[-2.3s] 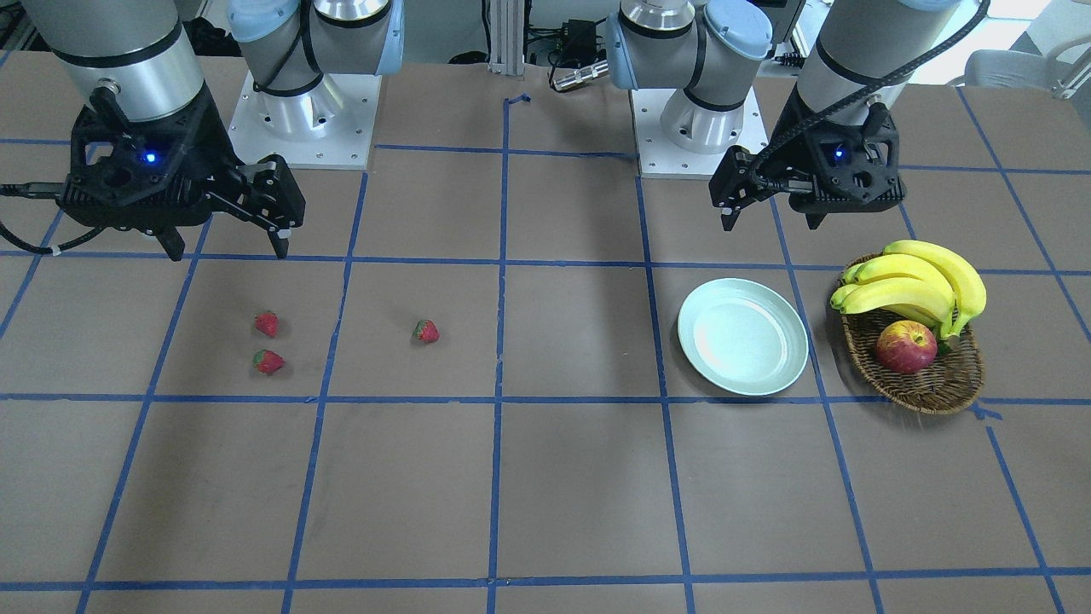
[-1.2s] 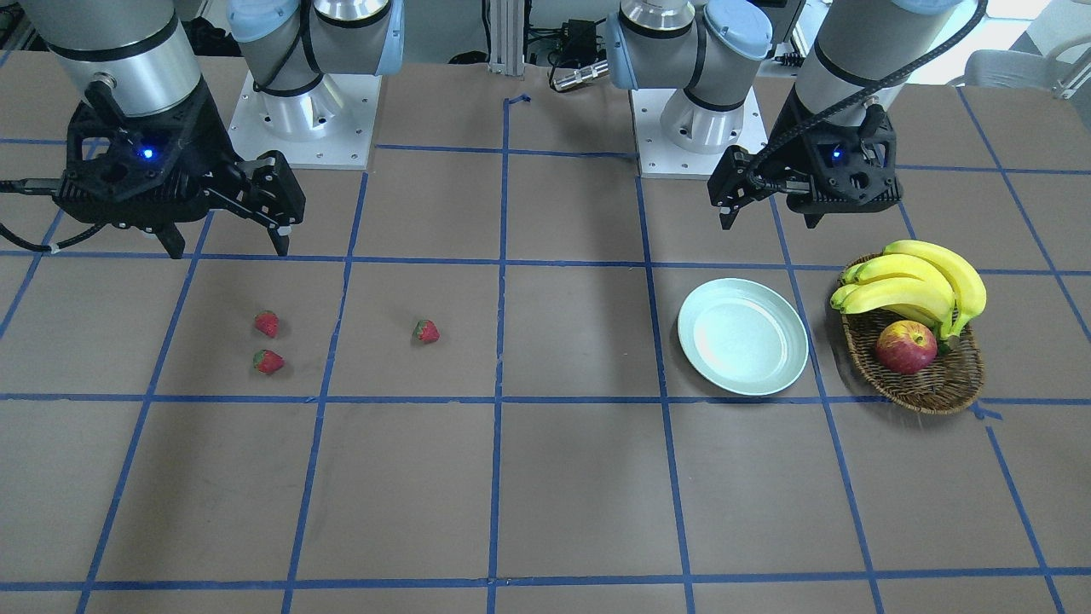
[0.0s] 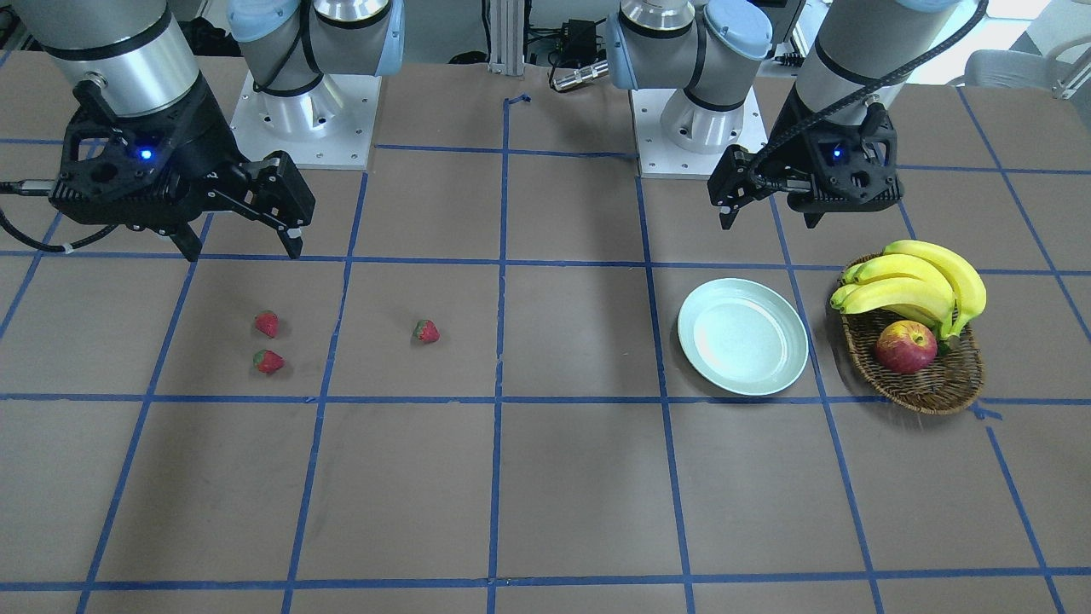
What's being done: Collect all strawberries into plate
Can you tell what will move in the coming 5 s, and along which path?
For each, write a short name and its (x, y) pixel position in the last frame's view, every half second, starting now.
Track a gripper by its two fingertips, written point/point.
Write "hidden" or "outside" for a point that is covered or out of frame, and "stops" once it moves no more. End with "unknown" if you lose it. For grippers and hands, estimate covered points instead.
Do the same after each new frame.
red strawberry with green top: (426, 331) (426, 331) (426, 331) (426, 331) hidden hidden hidden hidden hidden hidden (559, 329)
robot's right gripper: (295, 251)/(203, 254) (307, 273)/(212, 278) (414, 322)/(337, 326) (445, 330)/(381, 340) (458, 328)/(401, 350) (453, 314)/(408, 342) (449, 314)/(412, 340) (441, 321)/(418, 337) (443, 328)/(426, 338) (484, 341)/(464, 349) (557, 328)/(536, 329)

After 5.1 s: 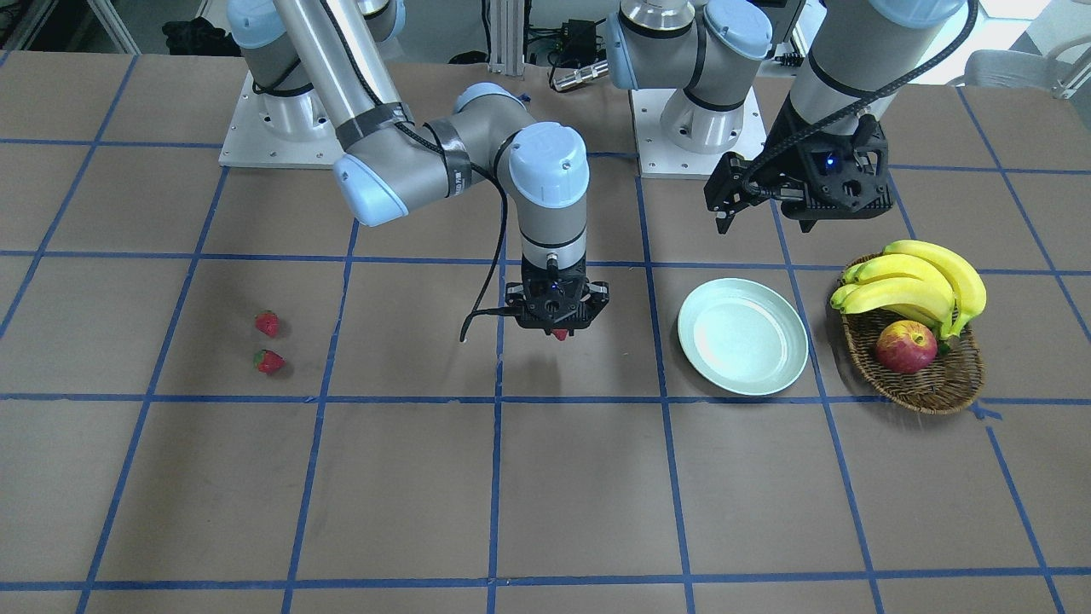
red strawberry with green top: (559, 329) (574, 336) (588, 343) stops
robot's right gripper: (569, 330)/(548, 329) (590, 335)/(563, 333) (569, 321)/(509, 317) (412, 334)/(343, 328) (281, 346)/(214, 347) (280, 350)/(218, 355) (289, 351)/(229, 360) (294, 353)/(244, 362) (283, 356)/(252, 362) (277, 368)/(253, 372) (388, 370)/(363, 372)

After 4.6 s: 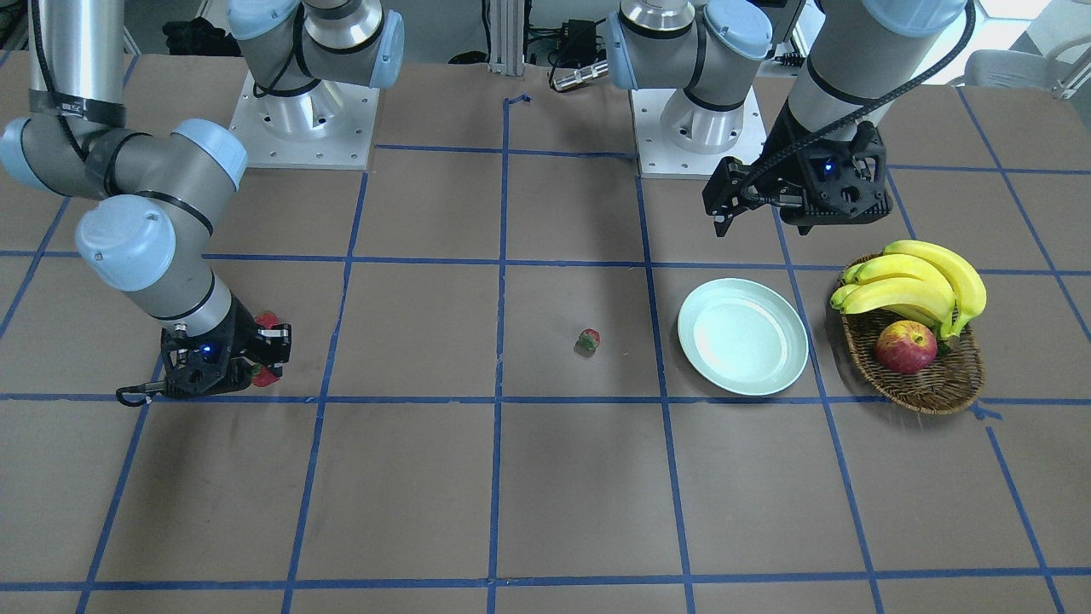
red strawberry with green top: (264, 373) hidden hidden hidden (554, 339) stops
robot's right gripper: (282, 371)/(257, 375) (403, 368)/(378, 370) (511, 341)/(488, 341) (556, 330)/(534, 328) (574, 326)/(531, 322) (496, 330)/(435, 324) (327, 326)/(262, 327) (271, 306)/(210, 316) (293, 306)/(234, 315) (297, 318)/(242, 326) (294, 321)/(253, 326)

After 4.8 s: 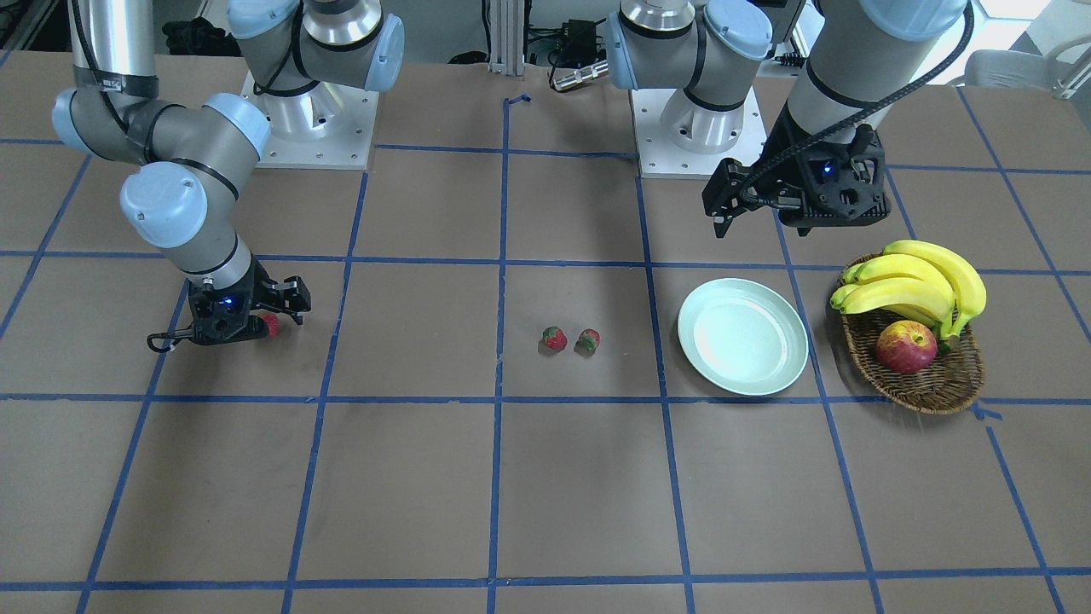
red strawberry with green top: (266, 322) (309, 324) (352, 326) (404, 324) (463, 318) (523, 312) (537, 310) stops
robot's left gripper: (795, 231)/(720, 233) (795, 231)/(721, 233) (795, 231)/(721, 233) (796, 231)/(721, 233) (795, 231)/(721, 233) (795, 231)/(721, 233) (791, 233)/(717, 235) (777, 261)/(705, 263) (737, 282)/(671, 281) (685, 296)/(624, 292) (655, 314)/(600, 301)
robot's right gripper: (299, 319)/(248, 326) (281, 322)/(260, 326) (310, 330)/(287, 332) (474, 313)/(452, 314) (544, 304)/(524, 304) (551, 304)/(523, 302) (546, 304)/(486, 301) (426, 289)/(356, 291) (296, 246)/(206, 252) (288, 214)/(191, 228) (265, 229)/(164, 236)

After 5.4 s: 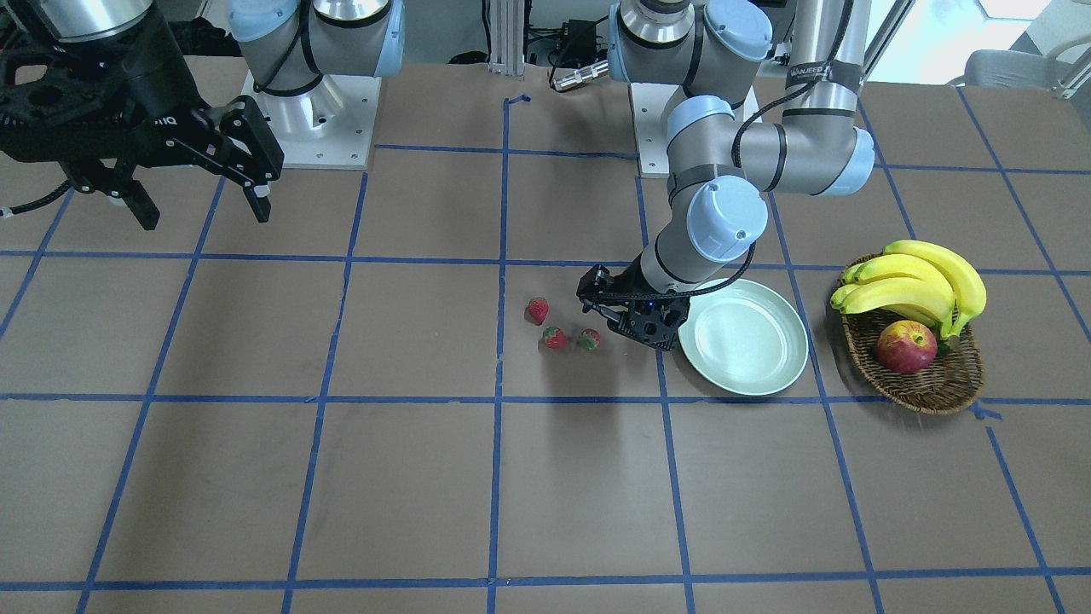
red strawberry with green top: (588, 343) (588, 343) (588, 343) (588, 343) (684, 346) (781, 350) stops
robot's left gripper: (638, 328)/(588, 308) (620, 341)/(572, 319) (610, 340)/(569, 321) (597, 341)/(581, 333) (670, 356)/(652, 351) (783, 348)/(765, 348) (790, 338)/(769, 338) (802, 344)/(748, 345) (726, 350)/(669, 356) (627, 343)/(573, 359) (585, 344)/(536, 363)
robot's right gripper: (262, 217)/(159, 223) (268, 214)/(166, 222) (268, 215)/(166, 222) (255, 201)/(153, 204) (255, 185)/(153, 188) stops

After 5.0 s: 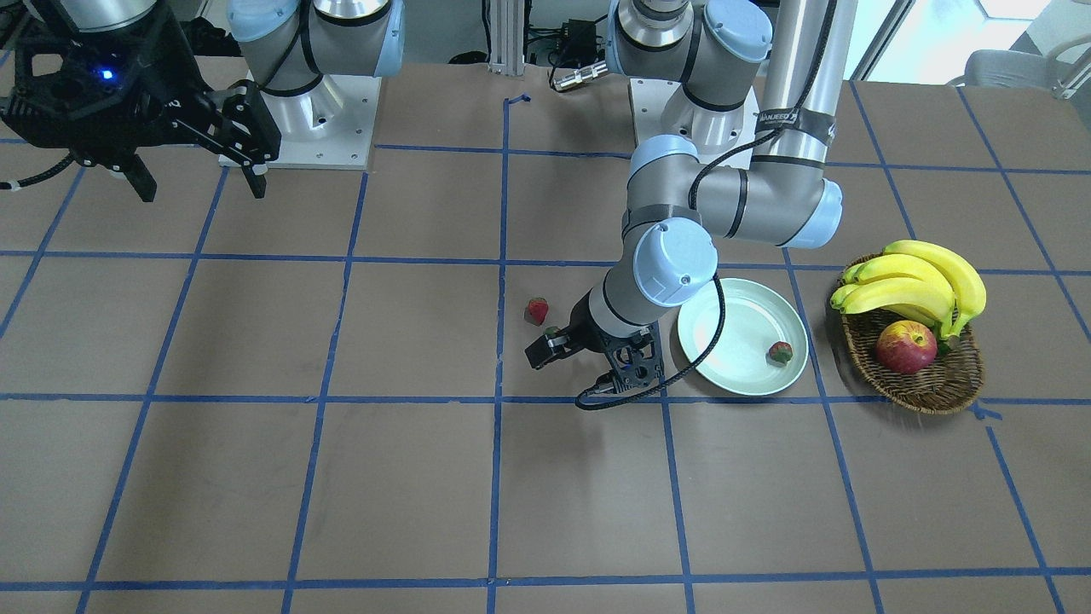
red strawberry with green top: (554, 339) (550, 339) (545, 338) (564, 337) (656, 335) (748, 333) (762, 349) (750, 370) (744, 376) stops
robot's left gripper: (586, 344)/(537, 363) (571, 343)/(529, 360) (551, 351)/(544, 353) (558, 359)/(551, 361) (648, 367)/(642, 369) (769, 356)/(762, 357) (778, 348)/(769, 349) (787, 349)/(742, 353) (689, 334)/(631, 345) (588, 320)/(533, 329) (571, 311)/(519, 319)

